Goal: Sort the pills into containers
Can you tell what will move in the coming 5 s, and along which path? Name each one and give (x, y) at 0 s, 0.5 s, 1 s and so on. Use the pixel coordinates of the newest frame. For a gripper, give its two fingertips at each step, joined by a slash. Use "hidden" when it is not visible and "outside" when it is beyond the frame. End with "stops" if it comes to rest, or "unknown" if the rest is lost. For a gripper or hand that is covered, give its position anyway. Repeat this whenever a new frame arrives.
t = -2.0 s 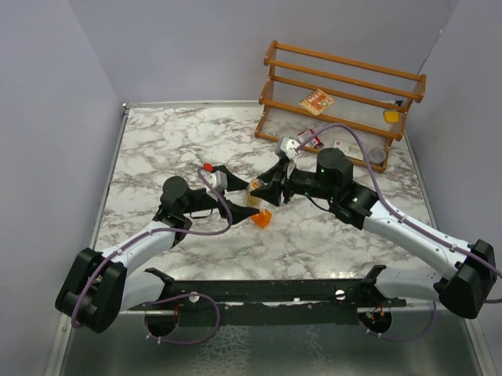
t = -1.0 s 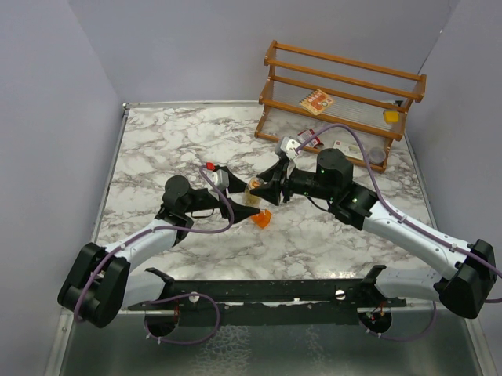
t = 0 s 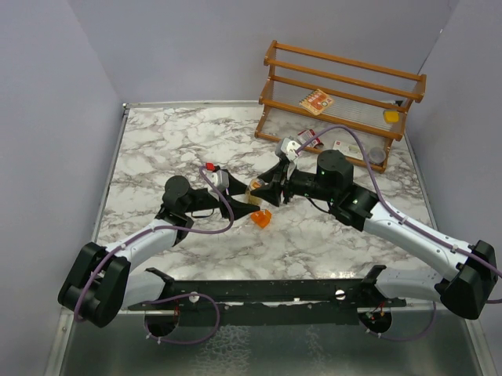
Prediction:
clear pill bottle: (254, 193) (253, 191) (251, 187) (254, 190) (251, 192) (249, 190) (247, 189) (248, 193) (250, 203) (252, 212) (256, 217)
gold bottle cap with orange label: (257, 184) (256, 181) (254, 178) (259, 179) (256, 181) (254, 180) (252, 179) (252, 184) (253, 195) (254, 206) (256, 211)
robot's left gripper: (257, 191)/(260, 206) (257, 188)/(260, 203) (252, 186)/(257, 199) (255, 189)/(262, 202) (252, 187)/(260, 201) (249, 185)/(258, 198) (248, 183)/(257, 197) (248, 183)/(258, 196) (250, 191)/(258, 205) (260, 209)/(262, 227) (265, 217)/(264, 236)
robot's right gripper: (252, 190)/(256, 179) (250, 194)/(262, 168) (259, 175)/(278, 154) (251, 184)/(262, 172) (252, 180)/(267, 167) (253, 178)/(266, 167) (245, 185)/(257, 174) (246, 183)/(254, 175) (248, 191)/(255, 181) (251, 214)/(254, 201) (260, 230)/(263, 193)

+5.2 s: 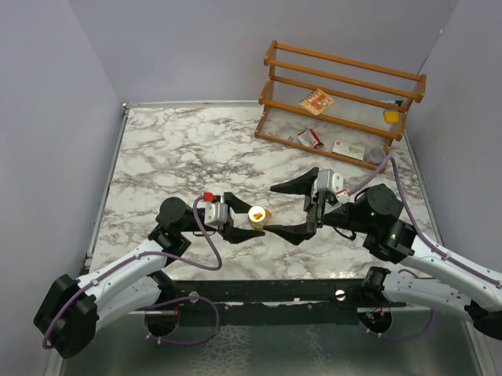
clear pill bottle: (257, 219) (254, 199) (253, 196) (253, 196) (253, 196) (253, 196) (255, 205) (257, 214) (260, 218) (257, 206) (255, 196)
gold bottle cap with orange label: (256, 214) (253, 193) (253, 189) (252, 189) (252, 189) (254, 189) (255, 199) (256, 210) (259, 213) (256, 201) (253, 190)
robot's left gripper: (265, 212)/(265, 230) (256, 190)/(262, 205) (256, 190)/(263, 205) (256, 190)/(262, 206) (255, 190)/(262, 206) (256, 191)/(262, 206) (263, 200)/(267, 216) (267, 212)/(266, 229) (268, 216)/(267, 233) (264, 203)/(267, 220) (257, 190)/(264, 205)
robot's right gripper: (264, 224)/(270, 187) (255, 203)/(271, 173) (246, 198)/(265, 169) (243, 197)/(262, 167) (245, 193)/(261, 167) (247, 191)/(254, 179) (250, 200)/(255, 187) (250, 214)/(253, 199) (253, 221)/(261, 186) (261, 213)/(274, 177) (247, 208)/(262, 176)

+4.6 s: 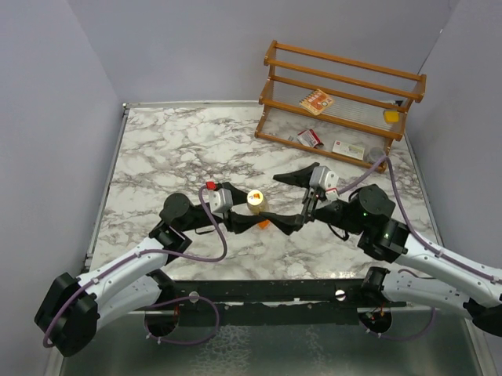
clear pill bottle: (256, 203) (255, 194) (253, 193) (251, 193) (251, 193) (251, 193) (250, 193) (254, 200) (256, 204) (259, 210) (260, 221)
gold bottle cap with orange label: (255, 197) (253, 188) (251, 188) (250, 187) (249, 186) (249, 186) (249, 186) (253, 194) (256, 197) (259, 203) (258, 215)
robot's left gripper: (262, 198)/(266, 215) (257, 190)/(264, 205) (256, 189)/(263, 204) (253, 189)/(261, 203) (253, 189)/(261, 203) (253, 189)/(261, 203) (254, 190)/(261, 204) (259, 198)/(264, 213) (260, 200)/(265, 216) (263, 206)/(265, 223) (267, 220)/(266, 238)
robot's right gripper: (260, 211)/(273, 176) (246, 206)/(262, 175) (245, 195)/(263, 166) (244, 193)/(261, 167) (243, 192)/(259, 169) (243, 191)/(254, 173) (244, 191)/(252, 179) (249, 197)/(256, 185) (250, 200)/(256, 187) (255, 206)/(260, 193) (253, 220)/(256, 205)

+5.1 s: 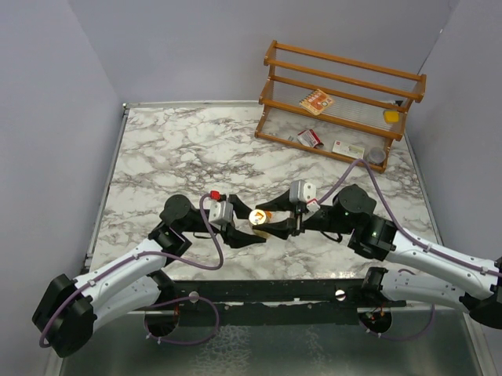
clear pill bottle: (260, 223) (261, 228) (263, 237) (262, 257) (265, 250) (258, 213) hidden hidden hidden hidden hidden
gold bottle cap with orange label: (257, 217) (260, 221) (262, 231) (263, 229) (272, 210) (282, 186) (295, 178) (304, 175) (308, 177) stops
robot's left gripper: (268, 221)/(267, 239) (269, 222)/(267, 241) (272, 236)/(267, 254) (273, 245)/(267, 264) (275, 252)/(268, 271) (256, 207)/(265, 220) (241, 218)/(252, 227) (243, 233)/(253, 242) (243, 238)/(253, 247) stops
robot's right gripper: (254, 222)/(256, 207) (258, 223)/(260, 208) (260, 237)/(259, 221) (261, 244)/(257, 227) (265, 220)/(266, 202) (275, 190)/(282, 177) (290, 179)/(301, 169) (299, 176)/(310, 168) (299, 179)/(311, 171) stops

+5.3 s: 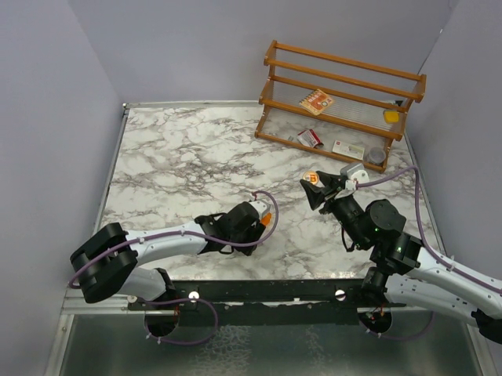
gold bottle cap with orange label: (311, 178) (311, 178) (312, 178) (314, 177) (319, 177) (330, 175) (333, 175) (337, 175) (339, 174) stops
robot's left gripper: (244, 239)/(255, 247) (240, 238)/(251, 246) (238, 235)/(250, 244) (240, 234)/(251, 243) (243, 231)/(253, 241) (242, 230)/(253, 241) (241, 229)/(251, 240) (240, 229)/(249, 240) (240, 226)/(249, 238) stops
robot's right gripper: (303, 178)/(315, 171) (303, 178)/(315, 171) (304, 178)/(316, 171) (306, 177)/(318, 171) (312, 176)/(324, 170) (320, 174)/(333, 170) (325, 173)/(338, 169) (329, 173)/(342, 169) (330, 172)/(343, 169) (332, 172)/(345, 169) (335, 172)/(347, 169)

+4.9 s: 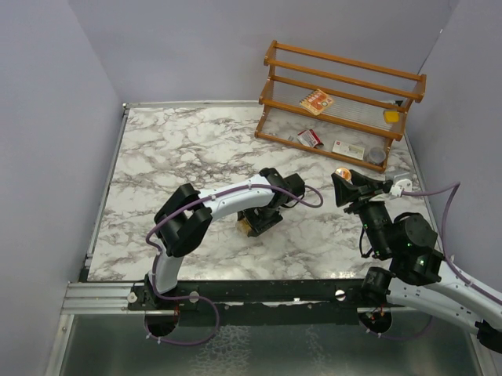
clear pill bottle: (246, 226) (246, 226) (247, 225) (248, 222) hidden hidden (251, 209) (256, 227) (259, 235) stops
gold bottle cap with orange label: (343, 174) (343, 174) (343, 174) (340, 174) (332, 175) (312, 174) (285, 179) (268, 206) (266, 230) (261, 230) (261, 230)
robot's left gripper: (240, 223)/(248, 235) (239, 223)/(247, 235) (240, 222)/(249, 234) (241, 221)/(250, 233) (239, 215)/(251, 226) (239, 208)/(251, 218) (250, 207)/(260, 221) (260, 223)/(264, 241) (264, 229)/(267, 248) stops
robot's right gripper: (334, 172)/(347, 169) (335, 172)/(347, 169) (335, 172)/(347, 169) (333, 173)/(346, 169) (324, 174)/(337, 170) (307, 172)/(319, 166) (277, 182)/(286, 170) (263, 215)/(266, 199) (263, 238)/(262, 222) stops

